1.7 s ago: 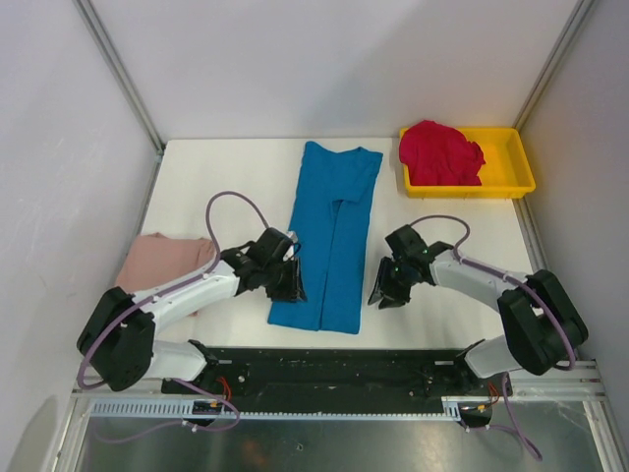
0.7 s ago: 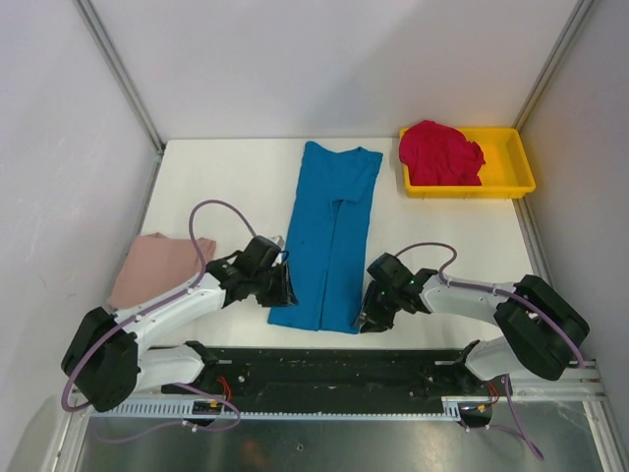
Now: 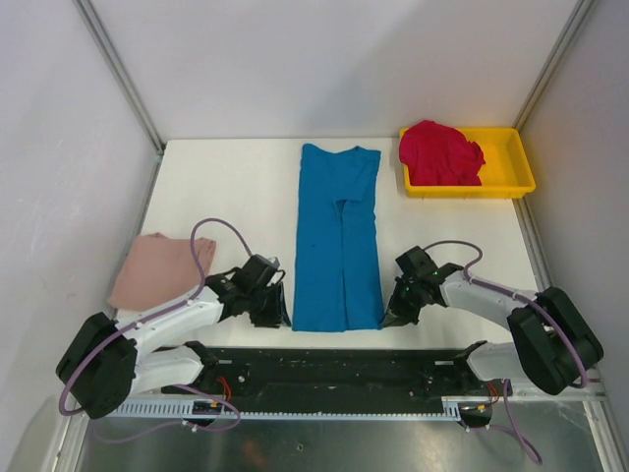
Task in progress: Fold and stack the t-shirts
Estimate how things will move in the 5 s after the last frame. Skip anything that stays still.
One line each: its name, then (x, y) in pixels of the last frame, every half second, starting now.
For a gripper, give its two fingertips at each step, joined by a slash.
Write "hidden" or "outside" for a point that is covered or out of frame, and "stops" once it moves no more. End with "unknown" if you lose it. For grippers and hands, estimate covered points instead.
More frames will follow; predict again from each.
blue t-shirt: (338, 240) (338, 242) (337, 244) (338, 245) (339, 228) (340, 215) (340, 210) stops
robot's left gripper: (280, 325)/(289, 324) (282, 330)/(293, 328) (288, 328)/(293, 327) (297, 330)/(297, 330) (313, 274)/(313, 274) (313, 236)/(313, 236) (310, 212)/(310, 212) (311, 209)/(311, 209) (306, 207)/(309, 206) (298, 202)/(302, 200) (314, 211)/(314, 211)
robot's right gripper: (382, 325)/(382, 325) (376, 333)/(376, 333) (375, 333)/(375, 333) (376, 336)/(376, 336) (365, 274)/(365, 274) (371, 229)/(371, 229) (369, 208)/(369, 208) (371, 212)/(371, 212) (375, 210)/(377, 211) (370, 202)/(376, 205) (358, 218)/(360, 219)

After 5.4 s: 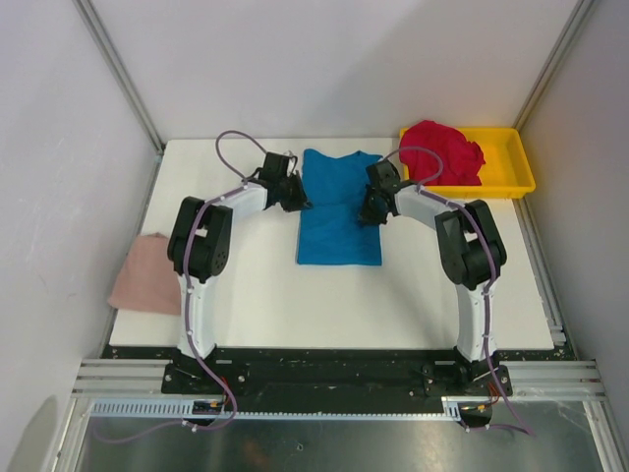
robot's left gripper: (312, 206)/(312, 206) (306, 207)/(306, 207) (294, 204)/(294, 204) (288, 214)/(293, 211) (290, 254)/(297, 251) (292, 258)/(298, 255) (291, 261)/(297, 258) (291, 264)/(297, 262) stops
robot's right gripper: (360, 223)/(363, 223) (362, 222)/(365, 222) (341, 202)/(344, 203) (339, 210)/(346, 211) (349, 203)/(364, 206) (379, 261)/(388, 264) (374, 266)/(383, 269) (373, 263)/(381, 266) (376, 259)/(384, 263) (374, 261)/(382, 265) (378, 265)/(378, 265)

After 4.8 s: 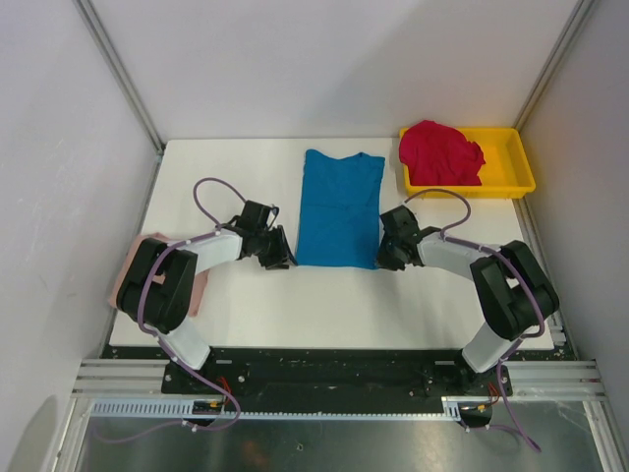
blue t-shirt: (339, 210) (339, 210) (339, 211) (341, 222) (345, 252) (347, 252) (346, 237) (345, 228) (344, 223) (344, 218) (343, 215)
robot's left gripper: (290, 266)/(296, 264) (295, 263)/(301, 260) (298, 263)/(304, 261) (303, 268)/(303, 268) (303, 307)/(303, 307) (303, 301)/(303, 301) (311, 210)/(311, 210) (320, 195)/(320, 195) (300, 189)/(310, 184) (306, 185)/(306, 185) (323, 191)/(323, 191)
robot's right gripper: (377, 265)/(379, 265) (378, 265)/(378, 265) (378, 265)/(378, 265) (379, 269)/(379, 269) (386, 306)/(386, 306) (394, 302)/(394, 302) (388, 221)/(388, 221) (387, 199)/(387, 199) (387, 178)/(396, 182) (375, 188)/(375, 188) (376, 191)/(376, 191)

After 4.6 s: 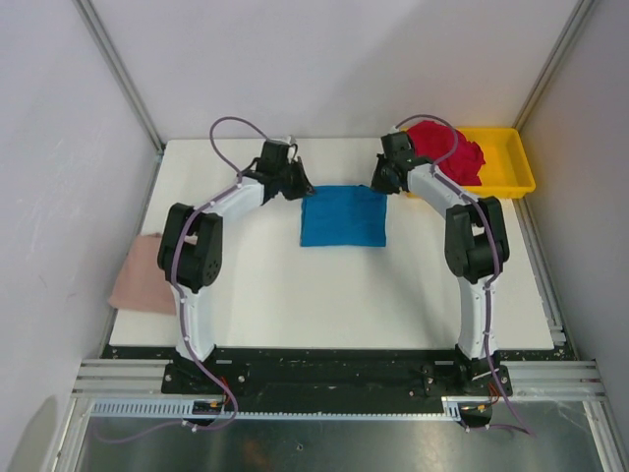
folded pink t-shirt: (160, 273) (160, 273) (160, 273) (160, 273) (160, 273) (160, 273) (160, 273) (160, 273) (160, 273) (165, 271) (198, 254)
robot's left gripper: (315, 192)/(315, 192) (323, 189)/(323, 189) (314, 192)/(314, 192) (313, 192)/(313, 192) (311, 188)/(311, 188) (274, 189)/(280, 186) (208, 241)/(220, 236) (199, 257)/(216, 253) (199, 253)/(216, 249) (211, 252)/(211, 252) (231, 234)/(231, 234)
robot's right gripper: (375, 190)/(375, 190) (377, 189)/(377, 189) (380, 185)/(381, 185) (376, 186)/(377, 186) (378, 186)/(383, 188) (380, 202)/(394, 206) (381, 226)/(395, 231) stops

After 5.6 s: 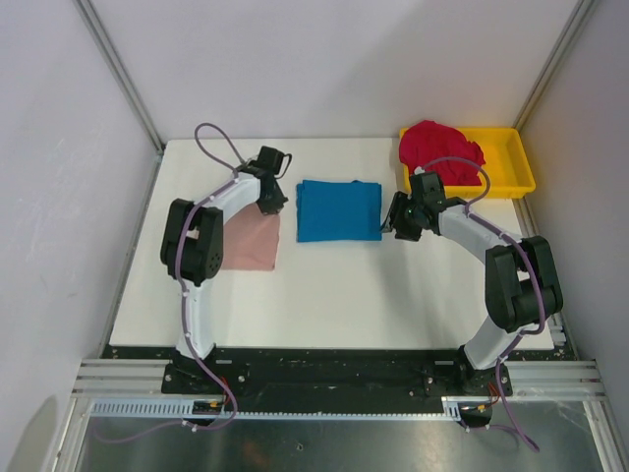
blue t-shirt: (339, 210) (339, 210) (339, 210) (339, 210) (339, 210) (339, 210) (339, 210) (339, 205) (339, 198) (314, 201) (278, 211)
robot's left gripper: (277, 211)/(277, 211) (278, 209)/(291, 203) (294, 216)/(308, 212) (295, 239)/(308, 236) (296, 239)/(309, 236) (298, 240)/(310, 237) (306, 236)/(306, 236) (307, 218)/(307, 218) (304, 205)/(304, 205) (268, 200)/(268, 200) (222, 217)/(222, 217)
robot's right gripper: (382, 230)/(396, 236) (379, 221)/(393, 226) (374, 189)/(388, 195) (372, 186)/(386, 191) (373, 186)/(383, 190) (372, 188)/(379, 190) (374, 190)/(374, 190) (369, 177)/(369, 177) (365, 170)/(365, 170) (346, 168)/(346, 168) (296, 166)/(296, 166)

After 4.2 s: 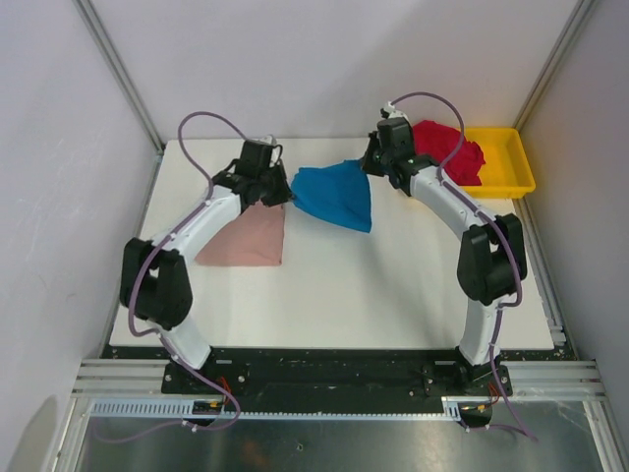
blue t-shirt: (335, 195) (300, 205) (264, 214) (244, 218) (242, 219) (243, 216) (243, 220) (244, 226) stops
robot's left gripper: (294, 198)/(294, 198) (245, 209)/(245, 209) (207, 227)/(207, 227) (198, 232)/(198, 232) (197, 234)/(197, 234) (196, 233)/(196, 233) (198, 237)/(198, 237) (186, 260)/(200, 248) (188, 243)/(196, 237) (198, 240)/(201, 238) (192, 253)/(195, 250)
robot's right gripper: (362, 164)/(362, 164) (320, 160)/(320, 160) (283, 178)/(283, 178) (269, 180)/(269, 180) (268, 182)/(268, 182) (271, 180)/(271, 180) (273, 180)/(273, 180) (287, 179)/(307, 183) (290, 202)/(308, 205) (285, 210)/(301, 212) (295, 213)/(311, 216)

